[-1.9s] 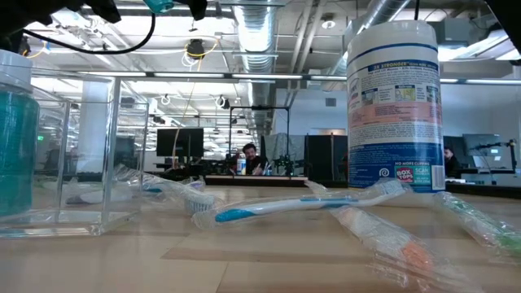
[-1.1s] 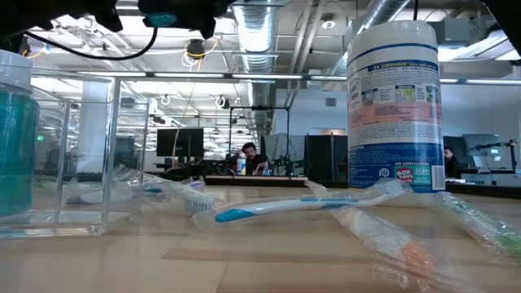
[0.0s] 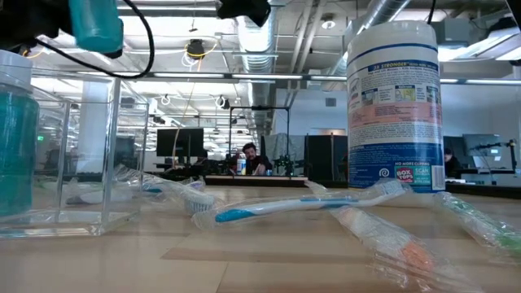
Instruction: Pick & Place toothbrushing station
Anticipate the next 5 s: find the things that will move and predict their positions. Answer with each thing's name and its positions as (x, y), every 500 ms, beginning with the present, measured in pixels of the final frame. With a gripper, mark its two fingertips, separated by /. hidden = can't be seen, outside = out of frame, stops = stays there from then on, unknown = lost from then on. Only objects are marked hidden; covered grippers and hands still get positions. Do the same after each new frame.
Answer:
teal mouthwash bottle: (95, 13) (73, 24) (42, 16) hidden hidden hidden hidden hidden hidden hidden hidden
robot's left gripper: outside outside outside outside outside outside outside outside (50, 5)/outside (116, 24)/(94, 6) (145, 79)/(139, 69)
robot's right gripper: (222, 3)/(220, 16) (222, 7)/(221, 20) (225, 14)/(224, 26) (227, 15)/(225, 27) (230, 17)/(228, 29) (230, 17)/(228, 29) (230, 18)/(229, 30) (230, 18)/(229, 30) (233, 20)/(231, 32) (237, 22)/(235, 34) (238, 22)/(237, 35)

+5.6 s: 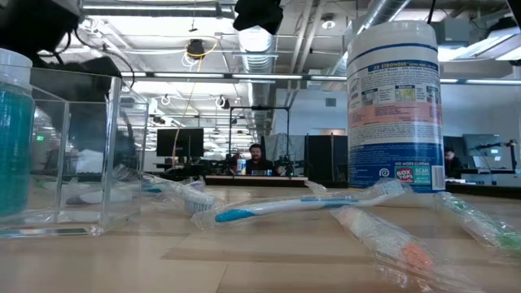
wrapped green toothbrush: (114, 186) (114, 186) (114, 186) (114, 186) (114, 186) (114, 186) (115, 181) (117, 155) (123, 95) (120, 36) (94, 2)
robot's left gripper: (135, 155)/(134, 151) (115, 178)/(116, 177) (113, 185)/(113, 184) (146, 168)/(146, 167) (161, 188)/(162, 189) (154, 192)/(154, 193) (153, 192)/(153, 192) (163, 155)/(163, 155) (168, 87)/(168, 86) (176, 10)/(175, 10) outside
robot's right gripper: (238, 13)/(237, 27) (238, 13)/(236, 27) (238, 13)/(236, 27) (238, 13)/(236, 27) (240, 14)/(238, 28) (240, 14)/(238, 28) (240, 15)/(238, 28) (243, 15)/(240, 29) (257, 12)/(253, 26) outside/(281, 6) outside

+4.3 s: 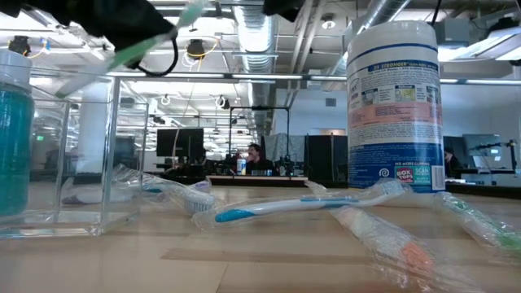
wrapped green toothbrush: (129, 53) (106, 10) (70, 2) (79, 2) (93, 2) (112, 2) (137, 15) (138, 15) (116, 87) stops
robot's left gripper: (175, 35)/(174, 34) outside outside outside outside outside outside outside outside outside (185, 20)/(182, 7)
robot's right gripper: outside/(266, 13) outside outside outside outside stops

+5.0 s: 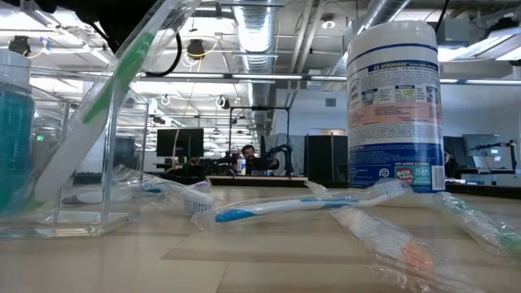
wrapped purple toothbrush: (138, 192) (138, 192) (138, 192) (138, 192) (139, 192) (143, 192) (146, 191) (155, 175) (163, 138) (169, 97) (173, 63)
wrapped blue toothbrush: (166, 190) (166, 190) (166, 190) (166, 190) (166, 190) (166, 190) (163, 191) (156, 191) (154, 186) (154, 177) (155, 166)
robot's left gripper: (185, 20)/(182, 7) (192, 89)/(193, 81) (176, 135)/(179, 128) (163, 178)/(167, 174) (169, 183)/(173, 180) (174, 194)/(178, 190) (176, 194)/(176, 194) (187, 170)/(187, 170) (196, 116)/(196, 116) (193, 67)/(193, 67) (191, 23)/(191, 23)

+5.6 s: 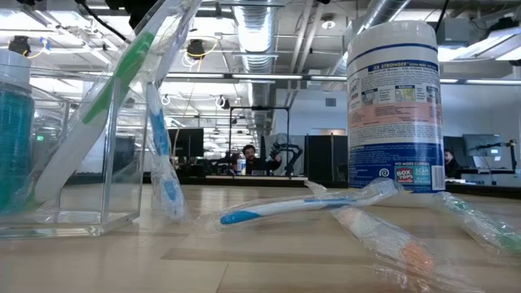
wrapped purple toothbrush: (177, 24) (157, 4) (137, 2) (130, 2) (124, 2) (115, 4) (112, 10) (103, 40) (90, 70) (88, 73) (88, 73)
wrapped blue toothbrush: (164, 151) (167, 201) stops
robot's left gripper: outside outside outside outside outside outside outside outside outside outside (194, 31)/(186, 15)

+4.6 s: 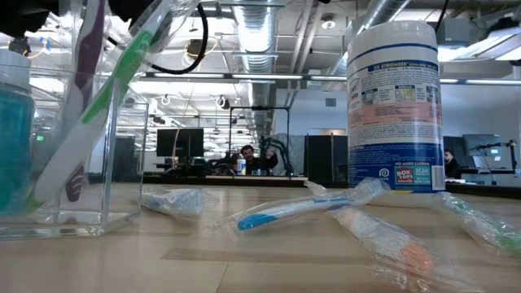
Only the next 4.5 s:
robot's left gripper: outside (191, 50)/(185, 36) (188, 92)/(181, 83) (180, 119)/(169, 115) (168, 154)/(155, 153) (156, 162)/(142, 162) (142, 184)/(125, 186) (149, 179)/(131, 182) (155, 194)/(139, 200) (156, 195)/(145, 200)

